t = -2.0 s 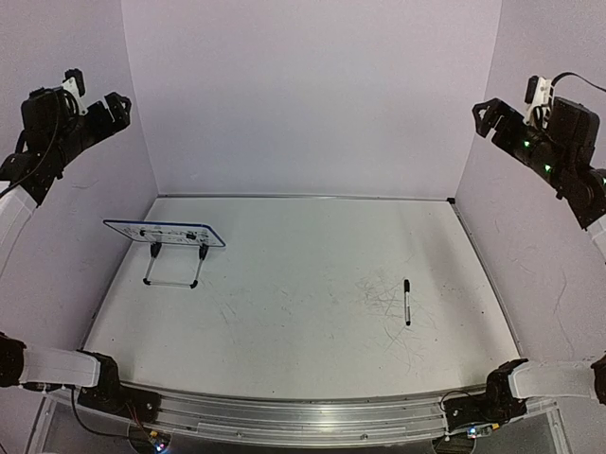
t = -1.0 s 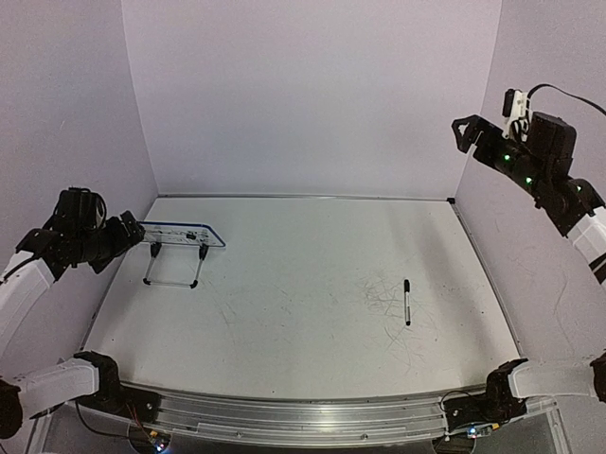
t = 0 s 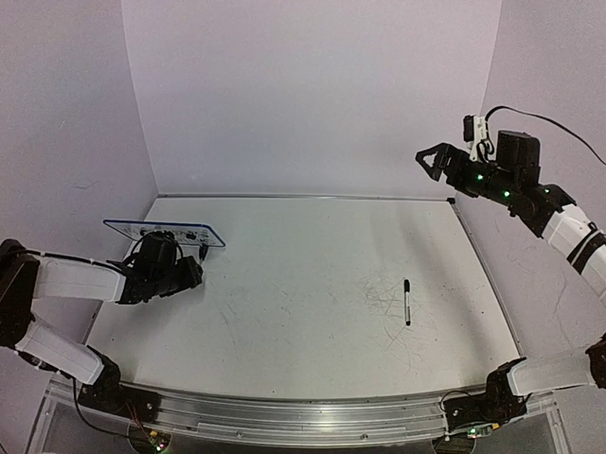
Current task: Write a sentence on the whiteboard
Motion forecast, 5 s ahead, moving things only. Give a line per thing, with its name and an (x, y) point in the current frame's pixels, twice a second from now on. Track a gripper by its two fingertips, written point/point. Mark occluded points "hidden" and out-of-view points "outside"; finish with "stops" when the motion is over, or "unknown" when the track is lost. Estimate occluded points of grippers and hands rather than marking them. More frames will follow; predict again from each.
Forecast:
blue-framed whiteboard with stand: (167, 237) (168, 237) (172, 236) (181, 242) (211, 250) (241, 259) (244, 260) stops
left gripper: (202, 274)/(193, 262) (210, 282)/(203, 271) (217, 285)/(212, 274) (231, 291)/(227, 279) (264, 295)/(260, 284) (297, 299)/(292, 289) (321, 296)/(316, 290) (292, 217)/(264, 201) (254, 181)/(229, 168) (214, 153)/(197, 146) (194, 137)/(183, 133)
right gripper: (416, 157)/(420, 152) (416, 157)/(421, 152) (416, 159)/(420, 154) (415, 161)/(420, 157) (414, 165)/(419, 160) (413, 169)/(418, 164) (385, 201)/(390, 196) (311, 271)/(319, 263) (277, 294)/(285, 287) (249, 310)/(257, 304) (238, 316)/(246, 311)

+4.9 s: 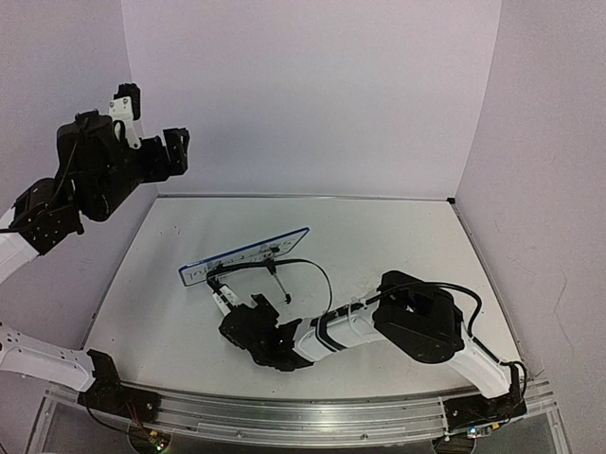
blue-framed whiteboard with stand: (244, 260) (252, 251) (263, 247) (268, 249) (271, 251) (275, 253) (293, 258) (305, 260) stops
left gripper: (187, 134)/(176, 131) (209, 147)/(199, 143) (198, 200)/(193, 186) (212, 230)/(209, 217) (229, 259)/(228, 246) (246, 287)/(246, 276) (268, 300)/(267, 289) (280, 307)/(278, 296) (262, 280)/(256, 270) (259, 283)/(254, 275) (265, 282)/(263, 273)
right gripper: (230, 320)/(239, 315) (259, 308)/(268, 300) (287, 298)/(295, 291) (314, 272)/(322, 266) (340, 245)/(348, 240) (367, 218)/(375, 213) (376, 206)/(384, 200) (359, 201)/(368, 192) (283, 249)/(293, 236) (280, 229)/(290, 220) (315, 205)/(325, 199)

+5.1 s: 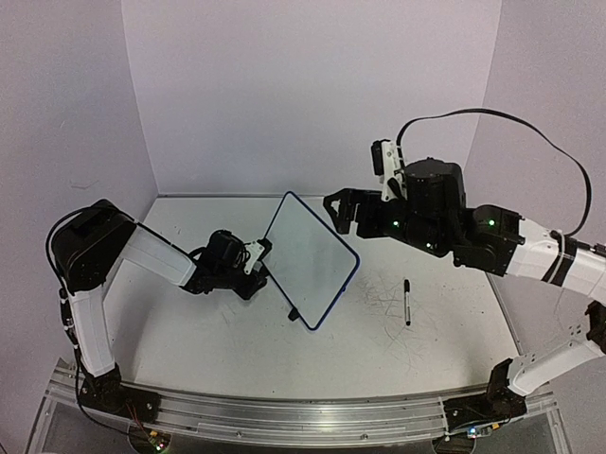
blue-framed whiteboard with stand: (309, 260) (309, 260) (310, 260) (305, 251) (286, 232) (281, 230) (287, 231) (300, 244) (311, 253) stops
left gripper: (266, 281)/(265, 271) (268, 277)/(266, 270) (270, 275)/(267, 269) (264, 277)/(260, 270) (257, 275)/(251, 270) (258, 275)/(251, 272) (270, 283)/(263, 281) (283, 296)/(275, 295) (292, 307)/(283, 307) (293, 308)/(279, 308) (293, 303)/(272, 299)
right gripper: (323, 201)/(333, 196) (335, 197)/(344, 193) (341, 196)/(350, 192) (348, 197)/(358, 193) (361, 192)/(371, 189) (371, 199)/(381, 197) (383, 205)/(392, 203) (389, 214)/(399, 213) (393, 223)/(404, 222) (396, 238)/(406, 233) (402, 270)/(409, 258)

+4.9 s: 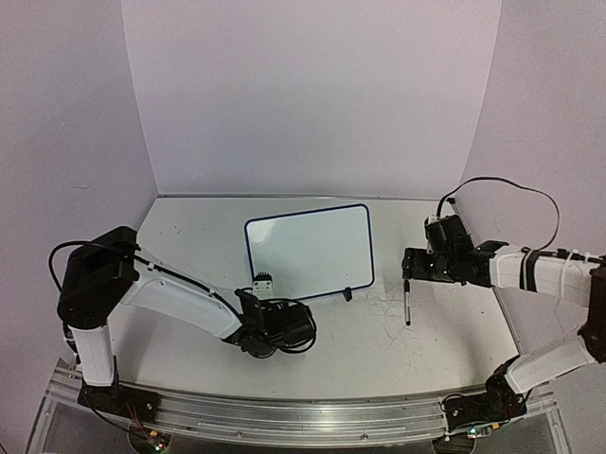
white marker pen: (407, 303) (407, 303) (408, 303) (408, 269) (373, 256) (350, 262) (351, 263) (328, 225) (330, 203) stops
black marker cap: (406, 286) hidden hidden (400, 222) (358, 234) (330, 242) (330, 243) (303, 208) (300, 189) stops
left gripper: (292, 310)/(274, 308) (297, 282)/(269, 274) (305, 253)/(268, 241) (322, 222)/(301, 212) (341, 219)/(336, 212) (344, 233)/(344, 225) (336, 242)/(338, 234) (308, 210)/(310, 201) (305, 189)/(306, 180) stops
right gripper: (402, 265)/(409, 251) (402, 284)/(411, 277) (402, 300)/(412, 299) (403, 265)/(410, 262) (364, 250)/(369, 245) (339, 256)/(344, 250) (339, 256)/(344, 250) (347, 224)/(356, 219) (332, 210)/(337, 204) (324, 204)/(327, 198) (318, 201)/(320, 195)

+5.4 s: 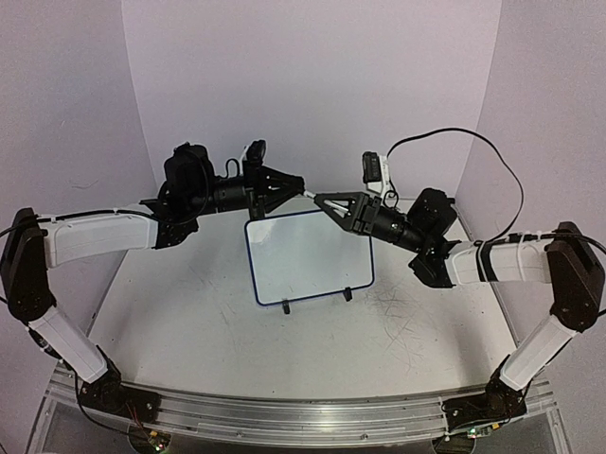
white marker pen: (328, 202) (325, 201) (362, 206) (401, 211) (440, 216) (424, 221) (432, 220) (430, 230) (422, 243) (411, 244) (396, 238)
black marker cap: (296, 189) (294, 188) (264, 216) (232, 245) (201, 274) (217, 303) stops
left gripper: (303, 190)/(303, 180) (300, 189)/(301, 179) (269, 216)/(270, 207) (235, 245)/(237, 237) (202, 274)/(204, 268) (218, 303)/(220, 296) (222, 299)/(223, 292) (218, 290)/(214, 279) (216, 272)/(208, 259) (219, 249)/(212, 240) (224, 238)/(220, 232)
right gripper: (314, 201)/(317, 195) (312, 199)/(314, 193) (351, 205)/(354, 200) (393, 212)/(397, 207) (436, 219)/(440, 214) (421, 224)/(424, 218) (428, 223)/(433, 217) (426, 232)/(430, 226) (416, 243)/(420, 238) (405, 244)/(409, 240) (390, 239)/(394, 234)

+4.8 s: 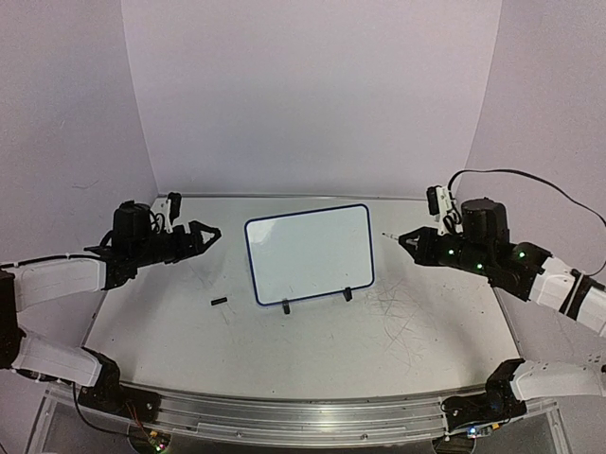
white marker pen: (404, 240) (384, 235) (383, 231) (375, 228) (367, 229) (357, 231) (344, 230) (332, 229) (322, 227) (326, 224) (316, 219)
left gripper: (221, 235)/(216, 229) (228, 244)/(227, 237) (235, 246)/(233, 238) (244, 249)/(243, 242) (251, 250)/(250, 244) (253, 251)/(253, 245) (254, 253)/(254, 247) stops
right gripper: (398, 241)/(401, 236) (380, 236)/(383, 231) (377, 233)/(380, 227) (371, 230)/(374, 224) (363, 230)/(366, 224) (353, 232)/(356, 226) (340, 231)/(343, 226) (327, 231)/(331, 225) (317, 228)/(321, 223) (321, 225)/(325, 219) (311, 219)/(315, 214)

